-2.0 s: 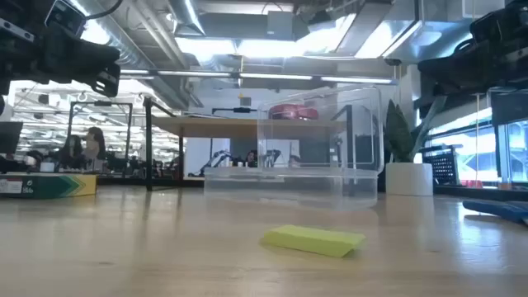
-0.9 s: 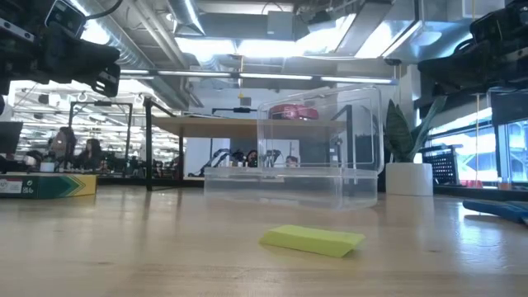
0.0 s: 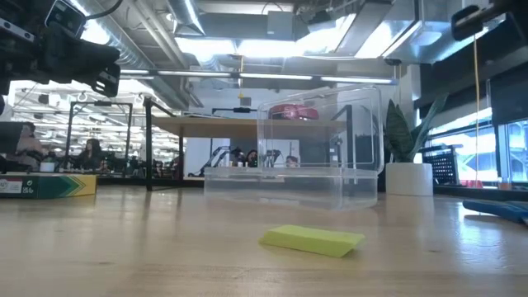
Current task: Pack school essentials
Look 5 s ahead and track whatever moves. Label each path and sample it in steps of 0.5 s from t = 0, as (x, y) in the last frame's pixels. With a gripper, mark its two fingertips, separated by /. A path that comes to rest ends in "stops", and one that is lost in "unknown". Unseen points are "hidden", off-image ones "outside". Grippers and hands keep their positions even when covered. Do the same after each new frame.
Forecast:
robot's left gripper: (116, 52)/(116, 52) (116, 52)/(116, 52) (116, 52)/(116, 52) (120, 32)/(120, 32) outside outside outside outside outside outside outside
robot's right gripper: outside outside (428, 14)/(428, 14) (412, 9)/(412, 9) (415, 12)/(415, 12) (462, 9)/(462, 9) (482, 23)/(478, 29) (482, 25)/(467, 49) (491, 51)/(469, 68) (487, 74)/(471, 89) (494, 84)/(473, 100)

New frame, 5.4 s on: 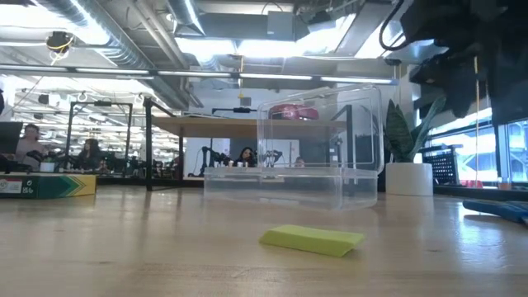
blue-handled scissors: (510, 212) (510, 212) (510, 212) (510, 212) (510, 212) (509, 212) (506, 211) (505, 210) (509, 204) (500, 174) (488, 131)
robot's right gripper: (498, 103)/(461, 119) (498, 152)/(463, 158) (484, 181)/(454, 183) (478, 193)/(449, 191) (480, 206)/(451, 202) (482, 217)/(458, 213) (478, 217)/(464, 215) (477, 217)/(474, 217) (476, 211)/(473, 211) (488, 208)/(486, 208) (481, 165)/(479, 166)

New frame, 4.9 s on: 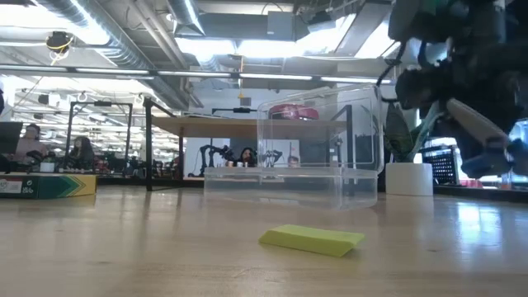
blue-handled scissors: (490, 146) (450, 83) (390, 52) (349, 74) (339, 101) (345, 114) (342, 115) (310, 105) (292, 129) (299, 147) (309, 146)
robot's right gripper: (481, 175)/(479, 176) (461, 120)/(460, 122) (416, 88)/(418, 90) (365, 117)/(368, 119) (374, 134)/(377, 135) (375, 137)/(377, 138) (371, 140)/(374, 140) (331, 104)/(333, 106) (326, 155)/(329, 156) (346, 165)/(348, 166) (363, 168)/(366, 168)

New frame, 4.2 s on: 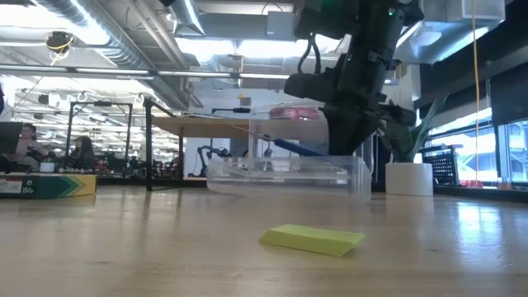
blue-handled scissors: (293, 148) (303, 147) (313, 146) (318, 136) (332, 140) (326, 146) (322, 162) (316, 181) (308, 198) stops
robot's right gripper: (335, 164)/(337, 164) (351, 166)/(354, 167) (364, 168)/(367, 168) (356, 150)/(359, 151) (377, 151)/(380, 151) (371, 155)/(374, 156) (369, 166)/(373, 166) (364, 166)/(373, 166) (356, 154)/(365, 154) (335, 100)/(342, 104) (333, 8)/(335, 14)

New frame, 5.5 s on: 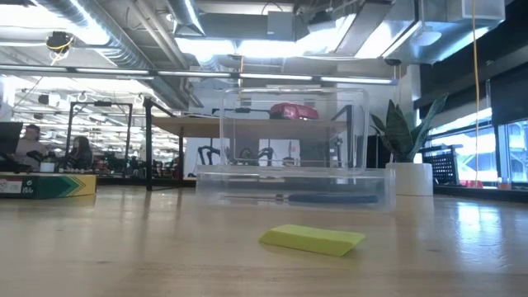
robot's left gripper: outside outside outside outside (24, 22)/(27, 15) (57, 34)/(68, 31) (67, 37)/(79, 34) (68, 36)/(81, 33) (54, 34)/(66, 32) stops

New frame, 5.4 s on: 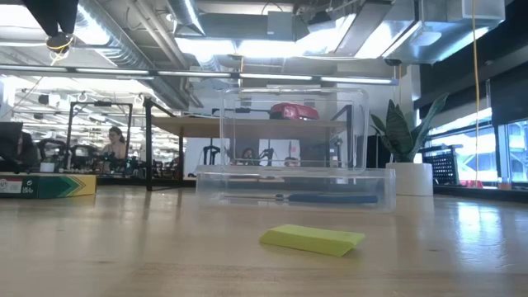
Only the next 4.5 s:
green and yellow crayon box: (45, 186) (45, 186) (45, 186) (45, 186) (45, 186) (45, 186) (45, 186) (45, 186) (42, 180) (35, 172)
robot's left gripper: (55, 36)/(68, 33) (43, 54)/(57, 53) (40, 53)/(54, 53) (40, 53)/(54, 53) (26, 53)/(58, 52) (14, 54)/(77, 51) (12, 54)/(77, 52) outside/(63, 127) outside/(66, 165) outside/(62, 187)

